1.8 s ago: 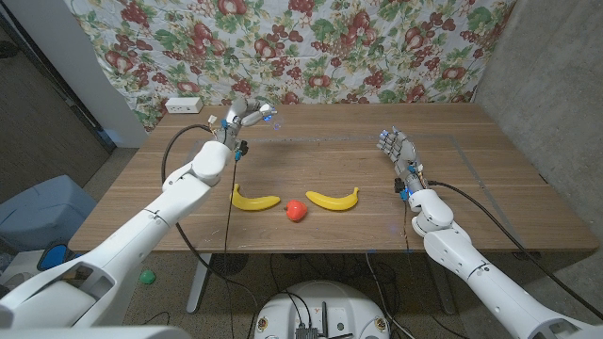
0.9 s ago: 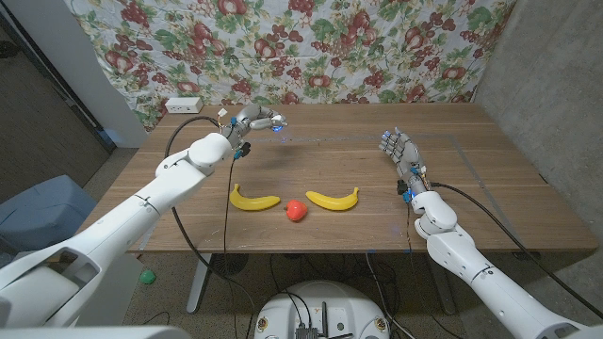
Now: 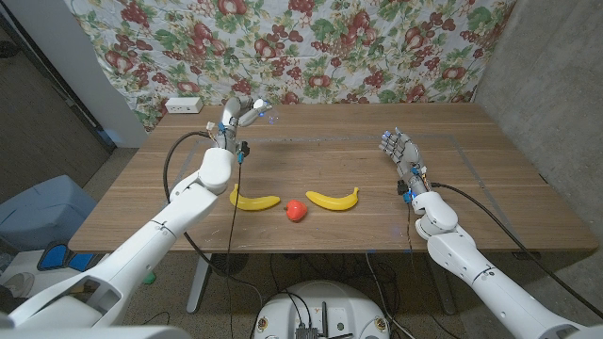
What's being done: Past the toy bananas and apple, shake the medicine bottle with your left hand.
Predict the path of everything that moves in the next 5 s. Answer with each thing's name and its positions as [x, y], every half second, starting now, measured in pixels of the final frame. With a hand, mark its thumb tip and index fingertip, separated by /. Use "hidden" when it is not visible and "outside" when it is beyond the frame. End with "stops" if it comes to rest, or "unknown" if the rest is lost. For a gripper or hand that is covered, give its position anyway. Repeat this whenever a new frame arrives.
clear medicine bottle with white cap: [268, 113] [269, 117] [276, 126] [278, 131] [273, 122] [269, 117] [268, 116] [278, 127] [279, 132] [277, 128] [272, 125]
left robot hand: [270, 106]/[266, 102] [273, 110]/[269, 105] [280, 120]/[277, 114] [282, 125]/[280, 119] [277, 115]/[272, 110] [272, 110]/[268, 105] [272, 110]/[267, 104] [282, 121]/[279, 115] [285, 127]/[283, 121] [283, 124]/[279, 117] [279, 121]/[275, 114]

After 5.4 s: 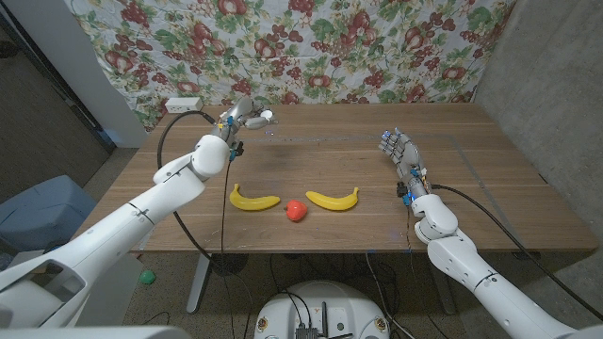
clear medicine bottle with white cap: [269, 125] [268, 129] [265, 135] [263, 142] [262, 147] [261, 151] stops
left robot hand: [276, 121]/[272, 114] [274, 125]/[270, 117] [272, 132]/[269, 123] [270, 139]/[268, 130] [269, 143]/[267, 136] [268, 147]/[267, 140] [267, 150]/[266, 142] [266, 152]/[265, 144] [266, 151]/[265, 142] [269, 147]/[264, 133] [271, 140]/[262, 123]

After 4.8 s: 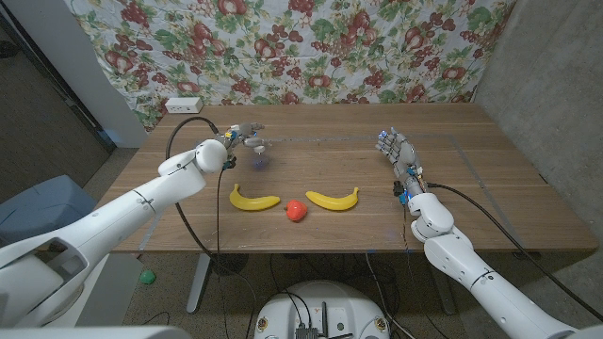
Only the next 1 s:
left robot hand: [270, 145]/[264, 127] [271, 130]/[259, 116] [270, 113]/[253, 105]

